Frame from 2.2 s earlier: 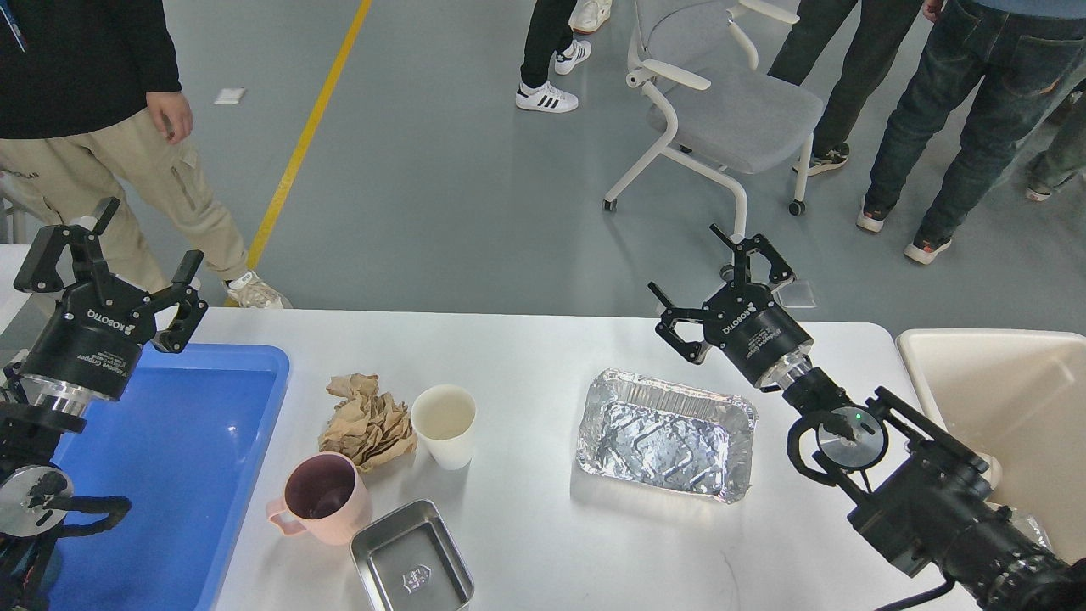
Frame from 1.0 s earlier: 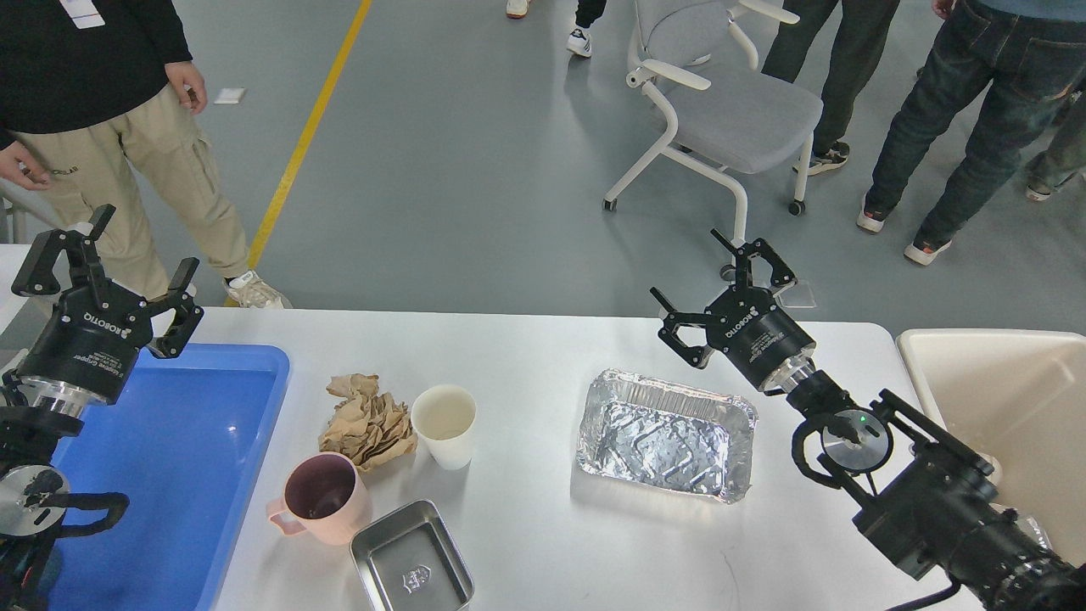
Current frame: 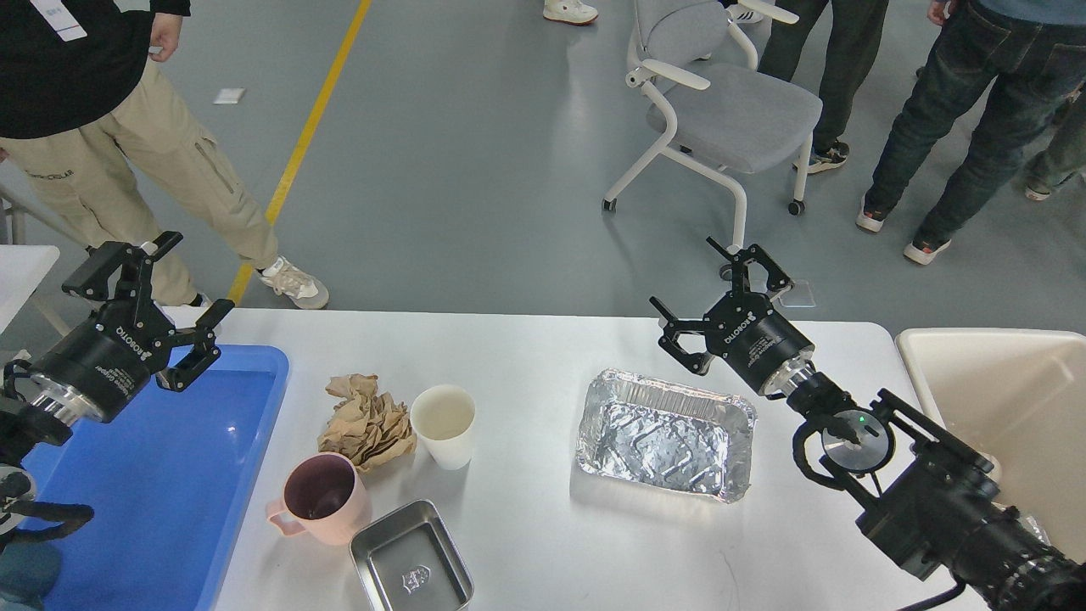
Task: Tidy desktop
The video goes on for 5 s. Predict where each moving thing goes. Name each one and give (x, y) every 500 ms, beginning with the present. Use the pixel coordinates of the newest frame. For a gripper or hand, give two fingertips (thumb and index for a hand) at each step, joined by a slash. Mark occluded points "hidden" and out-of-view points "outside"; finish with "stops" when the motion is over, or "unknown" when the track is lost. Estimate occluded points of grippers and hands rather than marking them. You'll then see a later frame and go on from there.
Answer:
pink mug: (322, 499) (322, 499) (322, 499) (322, 499) (322, 499) (322, 499) (322, 499) (322, 499) (322, 499) (323, 505) (297, 499)
small steel tray: (412, 562) (412, 562) (412, 562) (412, 562) (412, 562) (412, 562) (412, 562) (412, 562) (412, 562) (420, 566) (433, 574)
human hand on the left: (7, 153)/(3, 160) outside (54, 127)/(51, 141) (52, 136)/(50, 150) (62, 138)/(61, 153) stops
human hand on the right: (153, 49)/(158, 61) (184, 75)/(192, 87) (225, 103)/(232, 115) (221, 111)/(228, 124) (224, 108)/(230, 121) stops
robot's left gripper: (179, 231)/(228, 292) (58, 334)/(37, 403) outside outside (47, 388)/outside (199, 437)/(141, 417) (301, 446)/(254, 415) (313, 459)/(272, 428) (319, 463)/(306, 452) (308, 473)/(307, 473) (299, 472)/(299, 472)
robot's right gripper: (701, 235)/(651, 290) (695, 236)/(644, 291) (689, 241)/(639, 298) (699, 242)/(647, 299) (715, 228)/(661, 287) (689, 223)/(635, 284) (679, 235)/(626, 296) stops

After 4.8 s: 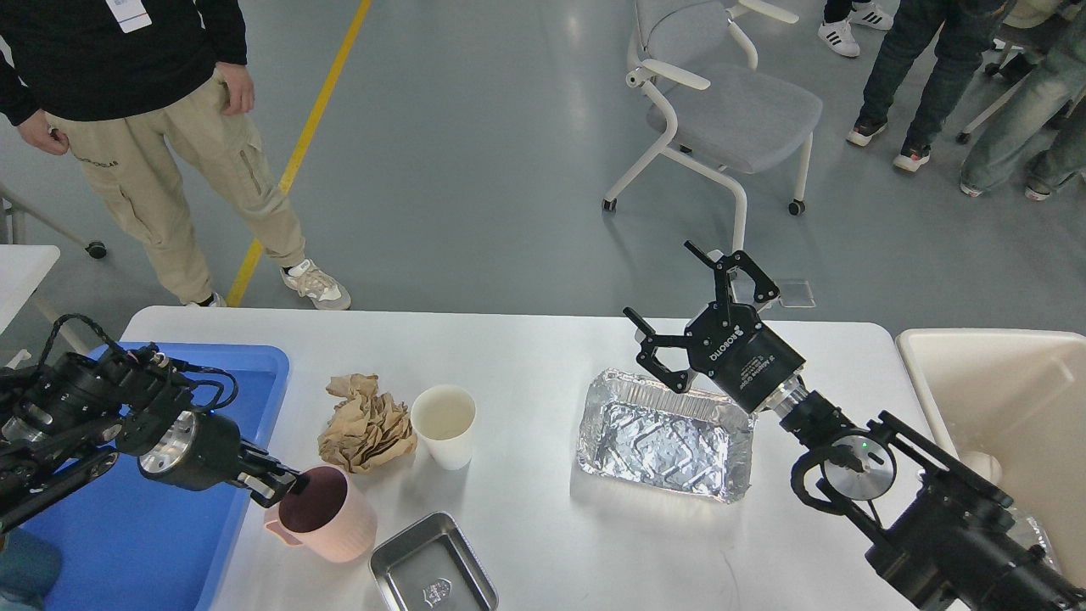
pink mug: (324, 514) (254, 474) (104, 486) (73, 498) (117, 543) (129, 556) (139, 562) stops
robot's left gripper: (307, 478)/(307, 478) (228, 434)/(227, 433) (52, 444)/(50, 442) (31, 473)/(28, 471) (100, 527)/(89, 518) (122, 447)/(63, 440) (37, 272)/(4, 321) (134, 283)/(114, 341) (190, 286)/(171, 346) (145, 306)/(130, 379) (123, 286)/(96, 345)

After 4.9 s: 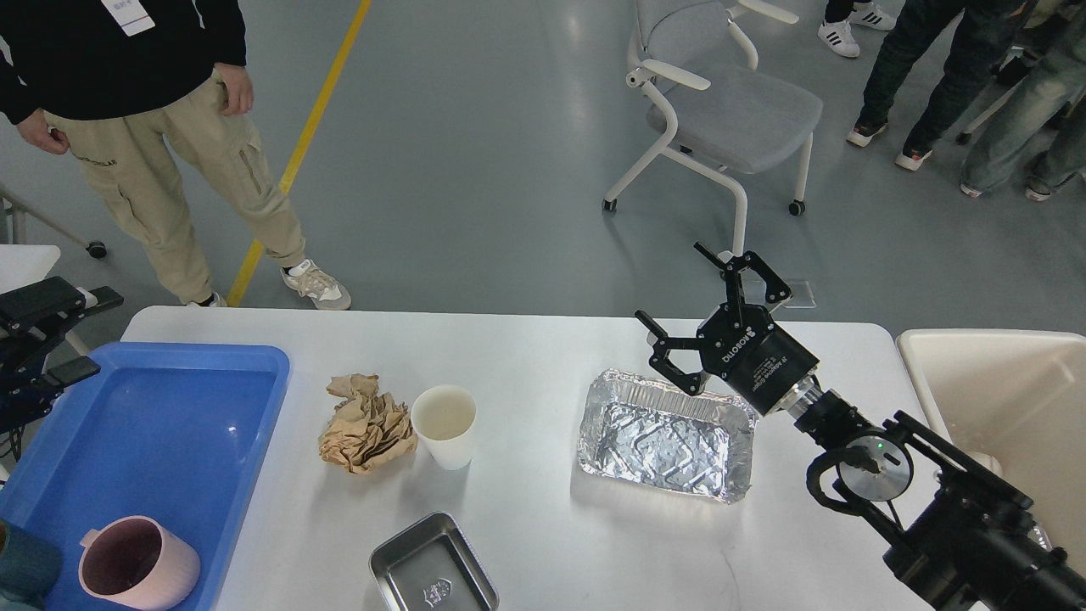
small steel tray: (433, 574) (433, 574) (433, 574) (433, 574) (433, 574) (433, 574) (433, 574) (426, 580) (432, 572) (397, 416) (174, 362)
robot's left gripper: (119, 293)/(95, 356) (164, 329)/(115, 363) (266, 392)/(212, 366) (388, 495)/(356, 440) (412, 533)/(389, 476) (433, 538)/(413, 490) (426, 537)/(417, 512) (417, 537)/(417, 537) (427, 527)/(426, 527) (377, 375)/(376, 374) (137, 310)/(135, 310)

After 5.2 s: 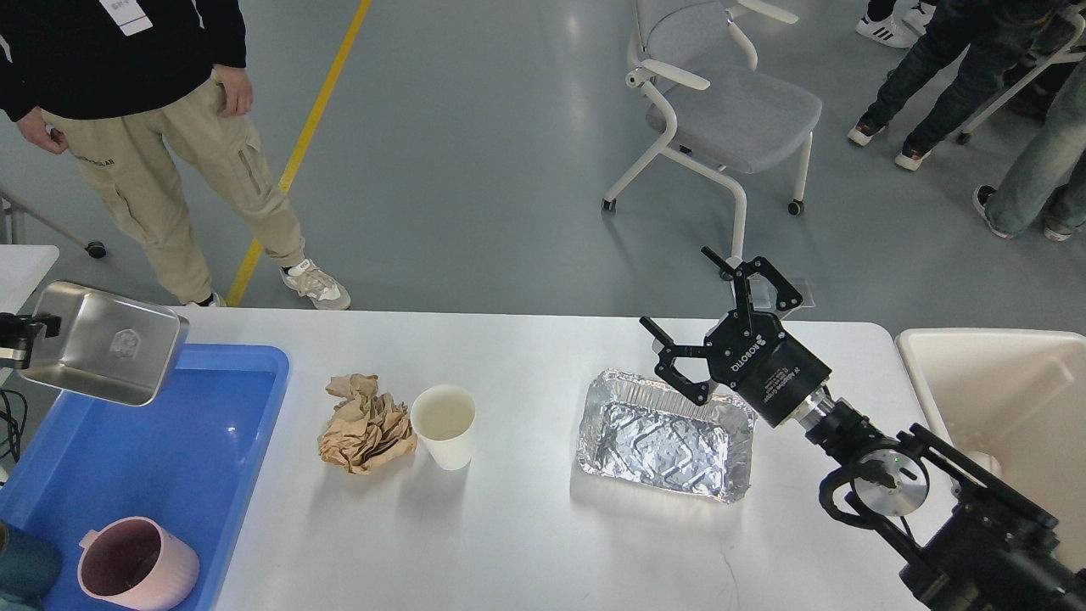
small steel tray: (103, 345) (84, 359) (145, 419) (163, 428) stops
human hand on the left: (65, 136)/(63, 151) (65, 136)/(63, 151) (64, 135)/(63, 150) (60, 106)/(59, 119) (15, 56)/(17, 68) outside outside outside outside outside outside
human hand on the right: (217, 105)/(224, 117) (216, 105)/(222, 117) (217, 105)/(224, 117) (216, 105)/(225, 117) (147, 108)/(155, 119) (80, 100)/(92, 110) outside outside outside outside outside
robot's left gripper: (69, 317)/(67, 316) (46, 358)/(43, 357) (112, 401)/(90, 396) (178, 373)/(119, 372) (225, 263)/(193, 303) (204, 293)/(178, 341) (176, 330)/(135, 381) (148, 335)/(105, 388) (143, 262)/(130, 320) (168, 214)/(189, 282) (197, 218)/(219, 285)
robot's right gripper: (694, 244)/(639, 308) (691, 245)/(636, 309) (693, 250)/(637, 314) (692, 251)/(637, 315) (697, 254)/(642, 318) (694, 260)/(640, 324) (702, 264)/(649, 328) (701, 275)/(648, 339) (728, 279)/(677, 345) (752, 285)/(702, 351) (823, 276)/(776, 342)

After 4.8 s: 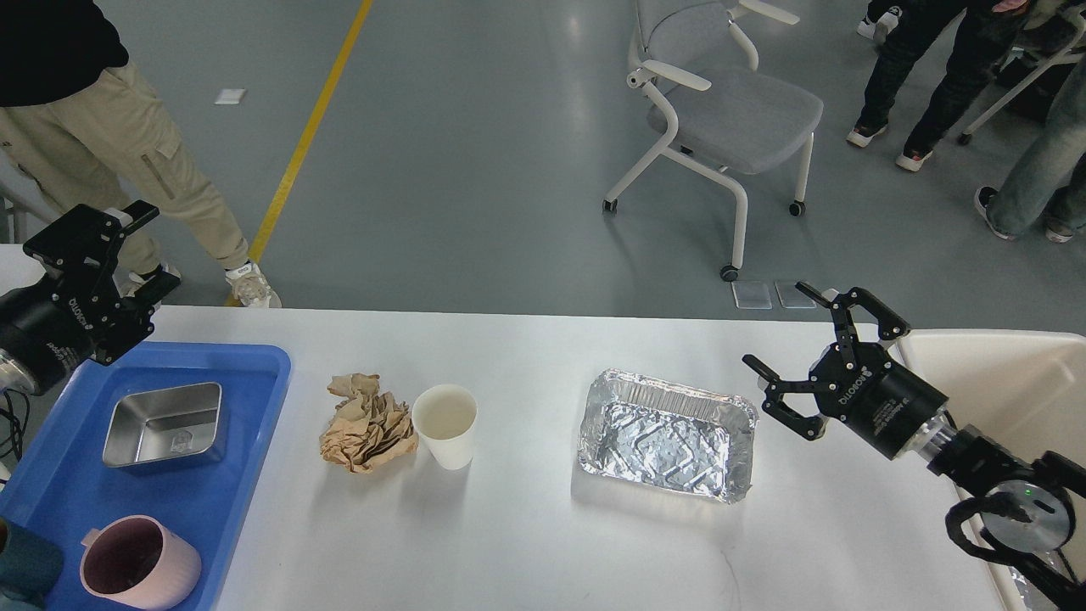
human hand on the right: outside outside outside (105, 73)/(117, 88) (30, 2)/(25, 12) (21, 2)/(22, 15) stops
robot's left gripper: (166, 210)/(184, 274) (139, 177)/(212, 237) (171, 217)/(249, 265) (198, 227)/(277, 270) (209, 236)/(287, 278) (165, 238)/(248, 278) (133, 257)/(219, 294) (131, 255)/(217, 292) (121, 267)/(208, 303) (112, 270)/(201, 305) (104, 266)/(194, 301)
robot's right gripper: (796, 279)/(748, 345) (905, 238)/(847, 301) (898, 286)/(886, 362) outside (952, 350)/(983, 401) (809, 434)/(845, 466) (749, 429)/(780, 465) (740, 434)/(769, 472) (712, 438)/(740, 476) (681, 430)/(709, 467) (674, 468)/(686, 478)

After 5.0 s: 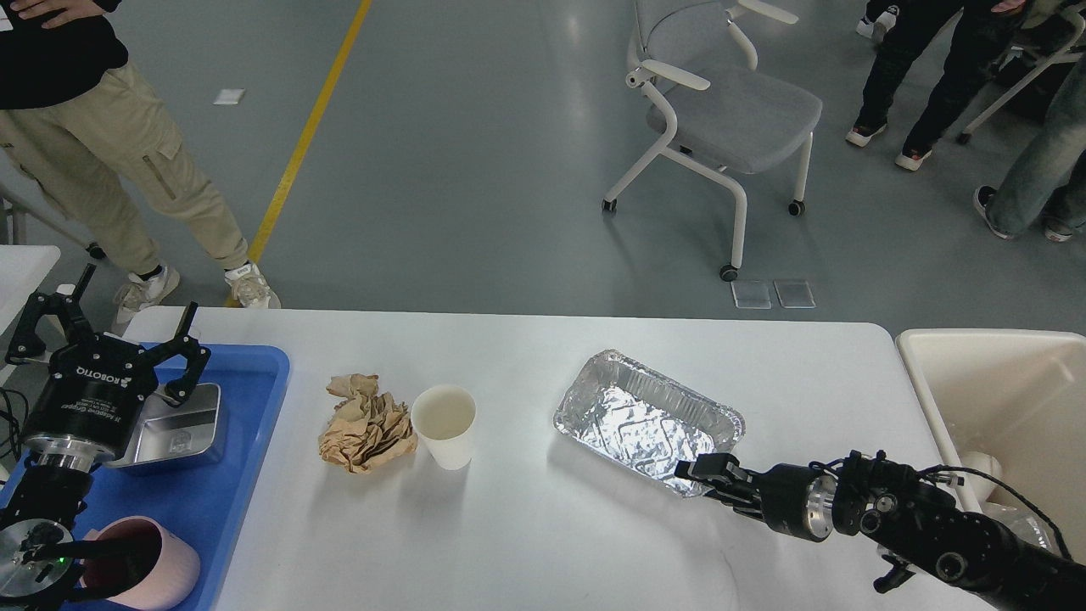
aluminium foil tray: (648, 424) (615, 458) (680, 416) (766, 378) (752, 373) (730, 368) (710, 368) (704, 368) stops
robot's left gripper: (104, 266)/(194, 301) (96, 262)/(189, 297) (93, 260)/(185, 295) (99, 259)/(191, 294) (58, 247)/(150, 290) (50, 264)/(82, 337) outside outside (98, 230)/(43, 259) (317, 361)/(265, 329) (421, 399)/(382, 354)
robot's right gripper: (674, 467)/(686, 477) (673, 484)/(673, 484) (735, 435)/(735, 435) (858, 387)/(858, 387) (814, 386)/(814, 386) (802, 384)/(802, 384) (780, 379)/(780, 379) (777, 380)/(777, 380) stops

